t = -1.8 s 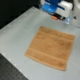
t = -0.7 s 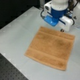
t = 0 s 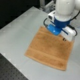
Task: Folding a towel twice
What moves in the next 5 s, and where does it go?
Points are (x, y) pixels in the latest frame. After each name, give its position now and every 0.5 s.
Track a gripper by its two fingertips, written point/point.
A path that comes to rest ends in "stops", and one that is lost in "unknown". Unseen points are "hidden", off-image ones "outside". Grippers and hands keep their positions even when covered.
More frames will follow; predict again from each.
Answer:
gripper: (55, 33)/(64, 40) (58, 40)/(67, 48) (60, 47)/(68, 56) (62, 53)/(70, 63) (62, 58)/(68, 68) (60, 64)/(67, 76) (61, 64)/(67, 76) (61, 63)/(67, 74) (60, 63)/(66, 74) (60, 63)/(66, 74) (61, 66)/(64, 71)

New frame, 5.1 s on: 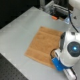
tan towel: (51, 48) (51, 47) (51, 46) (51, 45) (52, 43) (53, 41) (54, 40) (55, 39) (56, 38) (56, 38) (56, 38)
gripper: (62, 67)/(64, 70) (62, 67)/(63, 67) (61, 63)/(61, 63) (63, 56)/(63, 56) (66, 49)/(67, 50) (68, 43)/(68, 43) (70, 40)/(70, 40) (73, 37)/(73, 37) (74, 35)/(74, 35) (73, 32)/(73, 32) (73, 31)/(73, 32)

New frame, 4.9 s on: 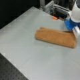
gripper: (73, 31)/(73, 32) (72, 30)/(73, 34) (71, 27)/(75, 35) (73, 22)/(77, 29) (72, 24)/(79, 31) (75, 31)/outside (73, 33)/(78, 42) (71, 36)/(78, 45) (71, 42)/(78, 51) (71, 45)/(77, 54) (70, 44)/(76, 53)

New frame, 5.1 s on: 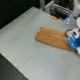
tan towel: (56, 39) (56, 39) (56, 39) (56, 39) (55, 38) (54, 38) (53, 37) (52, 36) (50, 35) (49, 35) (48, 35)
gripper: (70, 44)/(76, 53) (69, 45)/(75, 53) (71, 48)/(72, 51) (71, 49)/(72, 49) (70, 48)/(70, 49) (65, 46)/(66, 47) (64, 41)/(64, 41) (62, 37)/(63, 37) (61, 35)/(61, 35) (56, 32)/(57, 32) (53, 30)/(53, 30)

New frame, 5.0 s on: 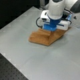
tan towel: (48, 35) (48, 35) (47, 34) (46, 34) (44, 34) (43, 34) (42, 34) (41, 34) (41, 34) (40, 35) (40, 35)
gripper: (53, 30)/(53, 30) (50, 29)/(50, 29) (46, 29)/(47, 29) (43, 32)/(43, 32) (38, 32)/(38, 32) (37, 33)/(37, 33) (36, 35)/(36, 35) (33, 35)/(33, 35) (32, 36)/(32, 35) (33, 38)/(33, 38) (32, 39)/(33, 39)

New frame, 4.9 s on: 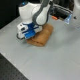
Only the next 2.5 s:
tan towel: (40, 35) (41, 34) (42, 34) stops
gripper: (32, 39)/(33, 39) (29, 39)/(35, 37) (30, 36)/(38, 33) (31, 32)/(40, 29) (34, 25)/(43, 23) (40, 23)/(50, 23)

